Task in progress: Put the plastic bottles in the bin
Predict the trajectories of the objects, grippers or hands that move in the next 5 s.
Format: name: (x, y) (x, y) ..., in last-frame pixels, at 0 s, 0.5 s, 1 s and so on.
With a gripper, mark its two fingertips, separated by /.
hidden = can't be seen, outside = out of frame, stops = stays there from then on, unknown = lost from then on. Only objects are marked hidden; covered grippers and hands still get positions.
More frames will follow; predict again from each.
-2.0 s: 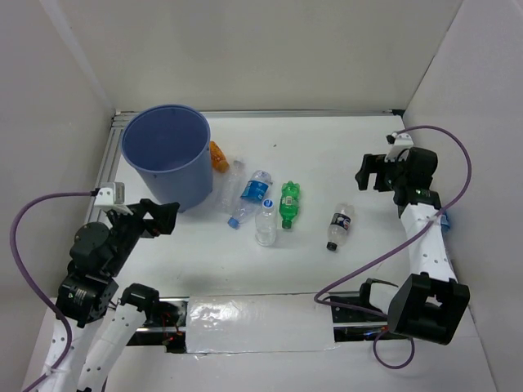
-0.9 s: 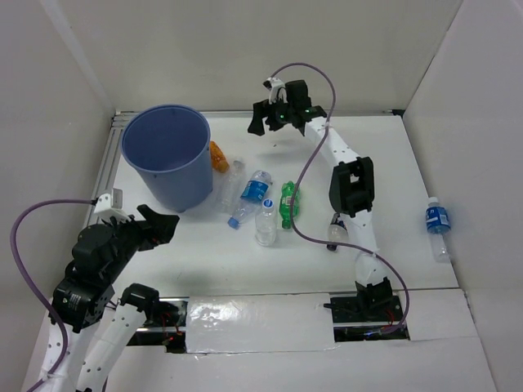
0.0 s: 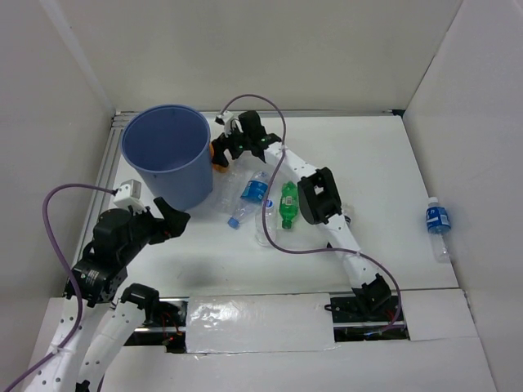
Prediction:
orange bottle: (217, 156) (223, 148) (226, 116) (204, 91) (176, 160) hidden hidden hidden hidden hidden hidden
slim clear bottle with white cap: (231, 186) (231, 188) (231, 189) (231, 189) (231, 189) (231, 189) (231, 189) (233, 180) (244, 125) (183, 106) (179, 155)
robot's left gripper: (165, 220)/(188, 214) (164, 221)/(188, 216) (170, 220)/(192, 216) (182, 217)/(203, 217) (188, 205)/(211, 210) (217, 181)/(239, 191) (226, 174)/(247, 182) (222, 183)/(235, 188) (239, 147)/(255, 152) (162, 111)/(182, 107) (146, 132)/(177, 125)
robot's right gripper: (212, 163)/(224, 148) (215, 165)/(224, 154) (238, 120)/(248, 110) (190, 99)/(198, 78) (167, 136)/(180, 111) (290, 77)/(307, 67) (327, 136)/(344, 133) (329, 142)/(346, 137) (320, 164)/(338, 158) (298, 181)/(316, 177) (285, 190)/(305, 189)

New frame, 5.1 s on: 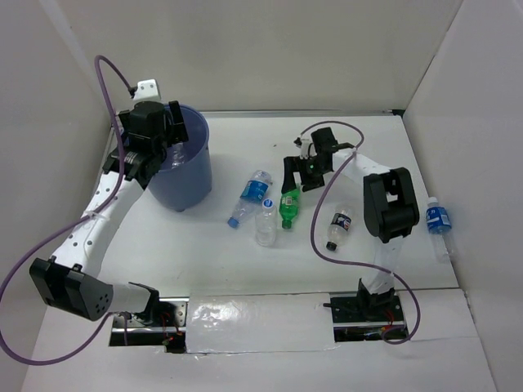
green bottle: (288, 204) (288, 192) (262, 110) (184, 121) (162, 148) (154, 164) (153, 166) hidden hidden hidden (153, 166)
blue-label bottle with blue cap: (251, 198) (251, 198) (251, 198) (251, 198) (251, 198) (251, 198) (248, 188) (204, 71) (152, 98) hidden (172, 153)
black-label bottle with black cap: (339, 226) (339, 226) (339, 226) (339, 226) (339, 226) (339, 226) (339, 226) (339, 226) (339, 226) (339, 226) (319, 176)
robot's left gripper: (145, 131)/(176, 125) (202, 155)/(229, 165) (224, 236)/(246, 249) (217, 246)/(242, 256) (208, 214)/(234, 218) (238, 206)/(259, 216) (239, 202)/(246, 205) (199, 98)/(209, 99) (140, 141)/(167, 135) (184, 135)/(216, 138) (224, 220)/(249, 234)
robot's right gripper: (282, 192)/(302, 190) (291, 191)/(303, 190) (258, 104)/(268, 92) (157, 105)/(165, 86) (239, 79)/(244, 74) (312, 153)/(328, 148) (339, 162)/(348, 160) (337, 188)/(341, 187) (338, 198)/(357, 197) (338, 213)/(359, 215) (329, 196)/(344, 197)

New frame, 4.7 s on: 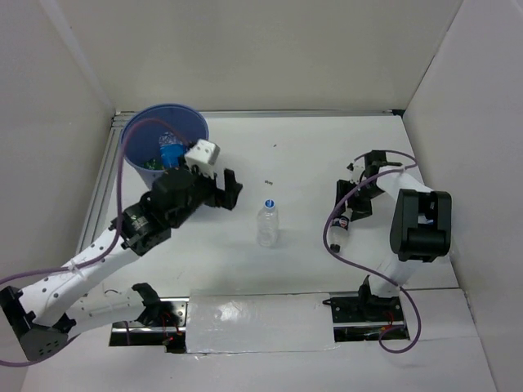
black-label bottle with black cap: (340, 228) (303, 136) (203, 114) hidden hidden hidden hidden hidden hidden hidden hidden
clear bottle with blue-and-white cap: (267, 223) (267, 223) (267, 223) (267, 223) (271, 220) (245, 164) (178, 122) hidden (151, 149) stops
blue-label bottle with white cap: (439, 229) (439, 229) (439, 229) (439, 229) (439, 229) hidden hidden hidden hidden (427, 220) (374, 149)
robot's left gripper: (213, 174)/(241, 184) (223, 240)/(246, 254) (223, 246)/(246, 259) (239, 233)/(262, 249) (264, 217)/(283, 229) (265, 190)/(277, 197) (144, 106)/(160, 103) (149, 129)/(182, 126) (230, 167)/(258, 180) (240, 193)/(268, 206) (239, 207)/(266, 220)
robot's right gripper: (334, 217)/(350, 220) (304, 126)/(316, 118) (190, 103)/(195, 84) (201, 98)/(214, 80) (319, 149)/(336, 135) (352, 166)/(374, 158) (370, 179)/(397, 173) (407, 207)/(438, 202) (428, 242)/(459, 236) (434, 245)/(441, 244) (376, 170)/(385, 159)

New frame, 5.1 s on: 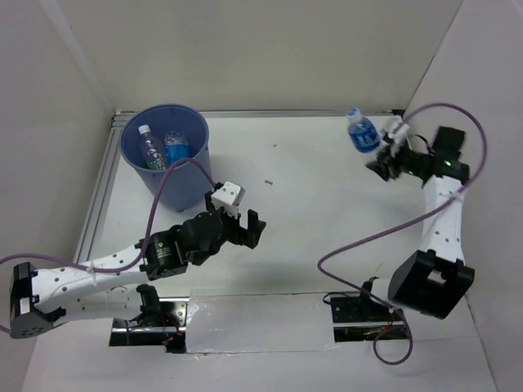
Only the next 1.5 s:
blue-label bottle with white cap: (368, 140) (229, 93) (172, 134) (161, 154)
robot's left gripper: (238, 209)/(265, 222) (216, 251)/(241, 259) (214, 253)/(239, 261) (227, 238)/(252, 250)
robot's right gripper: (366, 164)/(374, 153) (217, 105)/(219, 88) (167, 147)/(171, 119) (256, 87)/(278, 71)

